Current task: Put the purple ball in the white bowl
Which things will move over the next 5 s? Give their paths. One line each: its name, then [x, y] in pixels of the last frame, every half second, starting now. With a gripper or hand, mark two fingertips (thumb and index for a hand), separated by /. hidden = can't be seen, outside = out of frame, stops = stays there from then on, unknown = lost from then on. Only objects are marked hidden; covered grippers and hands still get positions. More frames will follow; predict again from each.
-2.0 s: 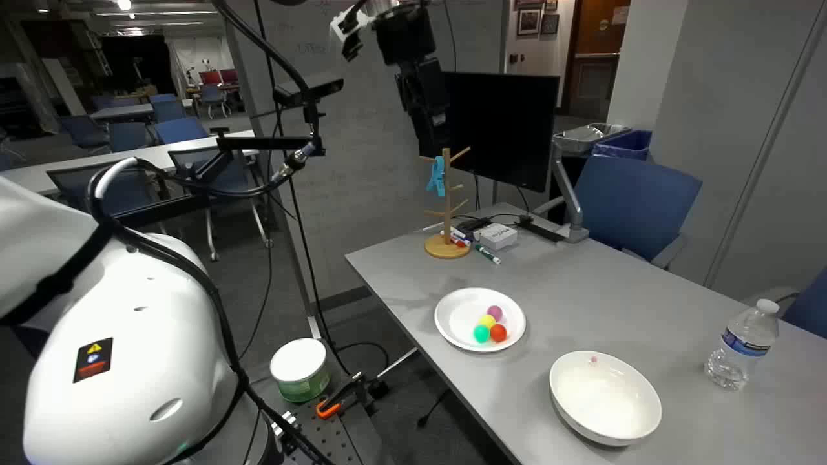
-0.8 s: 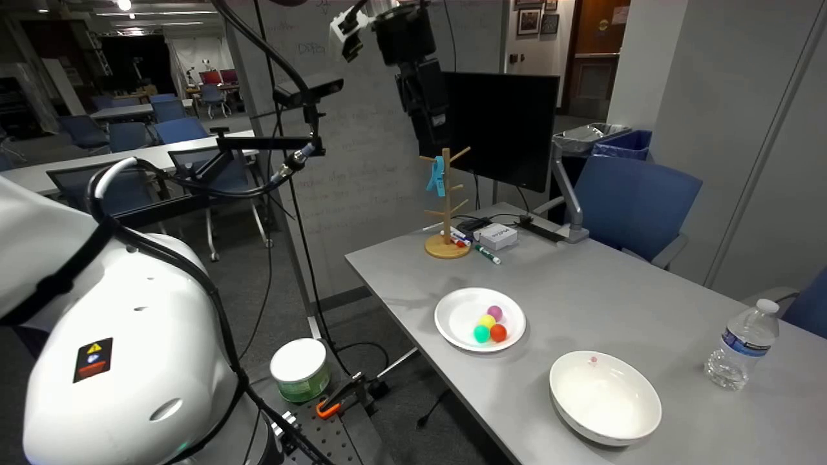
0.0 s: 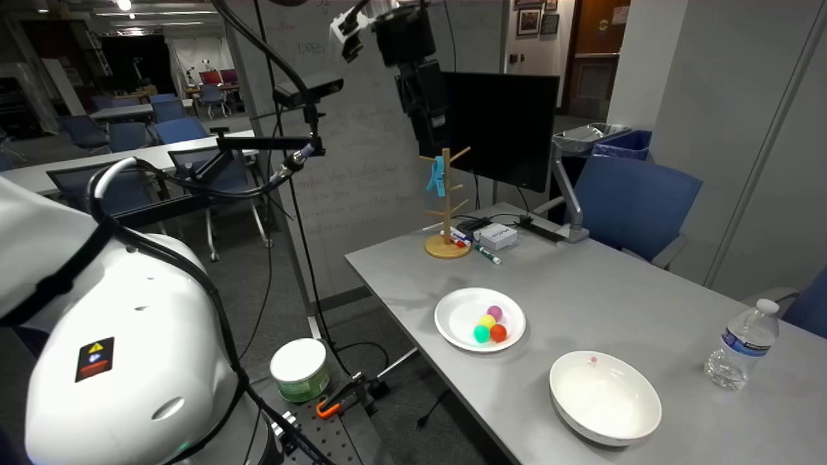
operator's hand: outside outside outside outside outside outside outside outside outside [40, 278]/[59, 296] [56, 288]/[67, 310]
gripper: [443, 141]/[426, 138] [447, 144]/[429, 139] [453, 146]/[434, 140] [459, 171]/[437, 158] [460, 220]/[434, 200] [459, 224]/[433, 204] [475, 243]/[445, 227] [489, 259]/[458, 244] [491, 265]/[460, 251] [488, 292]/[455, 280] [494, 298]/[461, 288]

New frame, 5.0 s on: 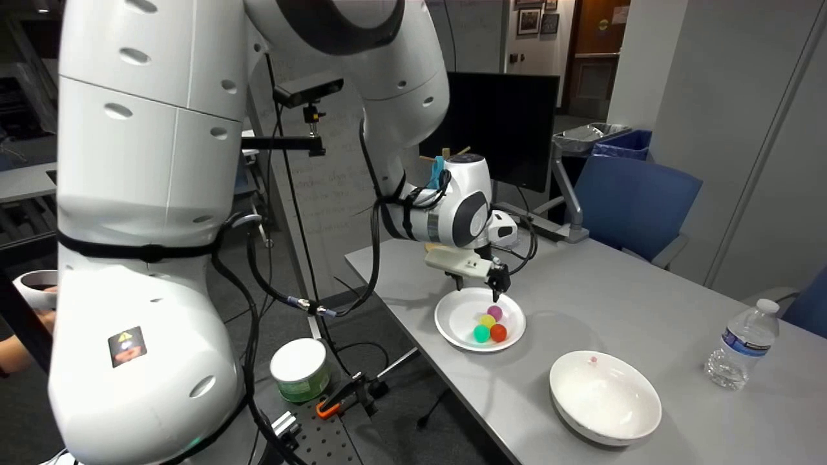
purple ball: [494, 314] [494, 314] [494, 314] [494, 314] [494, 314] [494, 314] [497, 313] [506, 300] [529, 299] [563, 333] [582, 343]
operator's hand: [56, 288]/[67, 310] [20, 276]/[41, 291] [21, 284]/[50, 293] [33, 290]/[63, 298] [40, 285]/[64, 300] [47, 279]/[64, 302] [28, 273]/[47, 285] [10, 269]/[25, 266] outside outside outside
gripper: [494, 298]/[461, 288] [495, 304]/[463, 293] [497, 307]/[464, 296] [503, 321]/[470, 309] [512, 320]/[479, 308] [511, 319]/[480, 308] [504, 318]/[490, 313] [510, 306]/[496, 301] [537, 295]/[521, 290] [574, 341]/[555, 333] [594, 355]/[574, 346]

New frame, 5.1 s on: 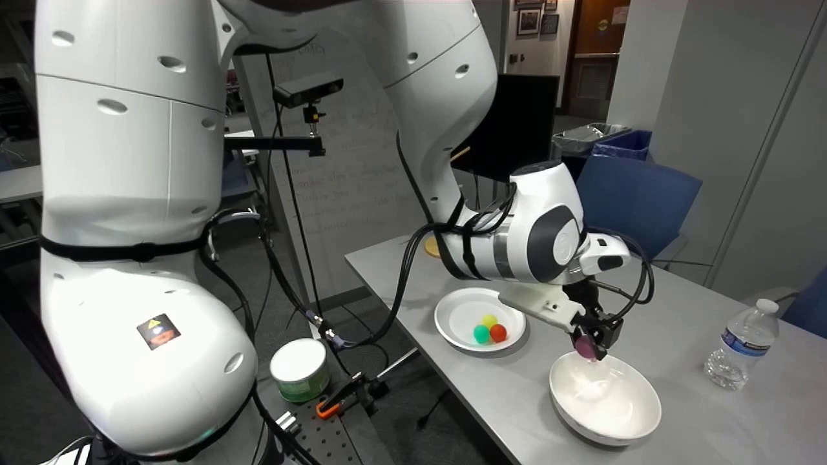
purple ball: [587, 346] [599, 362] [604, 397] [592, 393] [589, 400] [586, 406] [589, 409] [601, 408] stops
gripper: [599, 355]/[579, 346] [611, 347]/[584, 337] [617, 344]/[573, 329] [609, 343]/[567, 327] [597, 315]/[556, 301] [595, 293]/[553, 279] [607, 258]/[563, 247] [592, 237]/[550, 227] [578, 244]/[537, 232] stops

